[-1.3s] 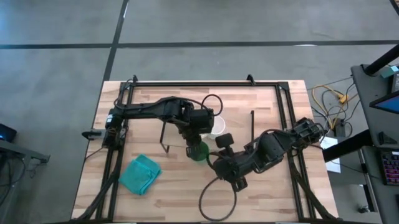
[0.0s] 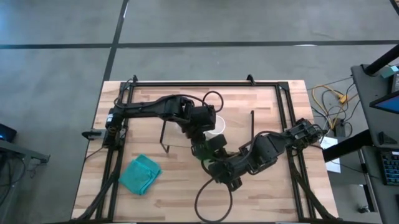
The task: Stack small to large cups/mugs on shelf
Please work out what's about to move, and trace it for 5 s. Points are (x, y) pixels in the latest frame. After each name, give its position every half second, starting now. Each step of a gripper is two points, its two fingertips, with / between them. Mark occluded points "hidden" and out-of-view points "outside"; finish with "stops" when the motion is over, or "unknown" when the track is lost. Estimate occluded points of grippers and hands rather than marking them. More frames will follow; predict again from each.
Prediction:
green cup: (202, 153) (206, 163) (210, 172) (212, 181) (210, 184) (205, 185) (205, 187) stops
white mug: (214, 127) (218, 125) (221, 124) stops
robot's left gripper: (204, 142)/(204, 142) (207, 159)/(207, 159) (207, 164)/(207, 164) (212, 170)/(212, 170) (209, 174)/(209, 174) (203, 174)/(203, 174) (204, 176)/(204, 178) (215, 176)/(216, 179) (206, 166)/(207, 170) (172, 130)/(172, 134) (169, 130)/(169, 134)
robot's right gripper: (212, 166)/(210, 162) (226, 173)/(224, 168) (236, 185)/(235, 181) (239, 186)/(238, 181) (240, 185)/(239, 180) (240, 185)/(239, 180) (240, 185)/(239, 180) (240, 185)/(239, 180) (236, 189)/(235, 185) (222, 191)/(221, 187) (219, 162)/(219, 159)

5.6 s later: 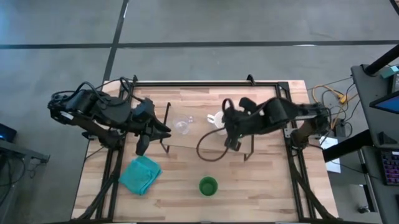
green cup: (208, 187) (208, 187) (208, 187) (208, 187) (208, 187) (208, 187) (208, 187) (208, 187) (209, 186) (212, 185) (225, 172)
white mug: (223, 123) (223, 123) (223, 123) (218, 123) (211, 124) stops
robot's right gripper: (226, 126)/(228, 123) (242, 125)/(244, 123) (242, 129)/(244, 127) (236, 118)/(238, 115) (226, 124)/(227, 121) (221, 129)/(223, 126) (228, 148)/(229, 146) (219, 178)/(219, 171) (218, 195)/(215, 187) (217, 195)/(214, 188) (225, 184)/(225, 184)

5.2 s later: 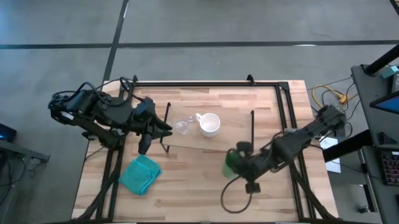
green cup: (233, 164) (239, 143) (239, 133) (238, 128) stops
robot's left gripper: (173, 129)/(173, 132) (173, 129)/(173, 132) (173, 129)/(173, 132) (173, 129)/(173, 132) (173, 129)/(173, 132) (173, 129)/(173, 132) (172, 129)/(173, 132) (174, 130)/(174, 134) (156, 115)/(155, 118) (136, 103)/(136, 107) (130, 105)/(130, 108)
robot's right gripper: (234, 173)/(234, 172) (242, 152)/(242, 152) (238, 138)/(238, 138) (237, 134)/(237, 134) (234, 134)/(234, 134) (234, 135)/(235, 131) (232, 132)/(233, 127) (236, 127)/(237, 123) (249, 124)/(249, 119) (277, 112)/(276, 108) (278, 129)/(275, 124)

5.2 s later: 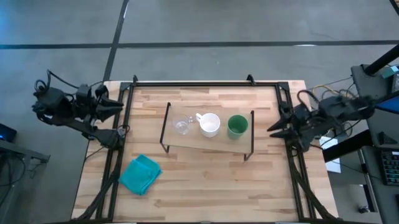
robot's left gripper: (132, 108)/(131, 112) (131, 115)/(130, 118) (134, 120)/(133, 123) (135, 122)/(134, 125) (148, 133)/(147, 135) (154, 139)/(153, 141) (155, 143)/(154, 146) (156, 146)/(155, 148) stops
robot's right gripper: (270, 135)/(268, 131) (273, 144)/(270, 140) (273, 146)/(270, 143) (266, 151)/(264, 148) stops

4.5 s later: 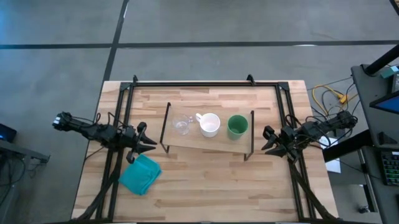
robot's right gripper: (265, 152)/(262, 149) (265, 152)/(262, 149) (265, 152)/(262, 149) (265, 152)/(262, 149) (265, 152)/(262, 149) (265, 152)/(262, 149) (261, 155)/(259, 152) (259, 157)/(257, 153) stops

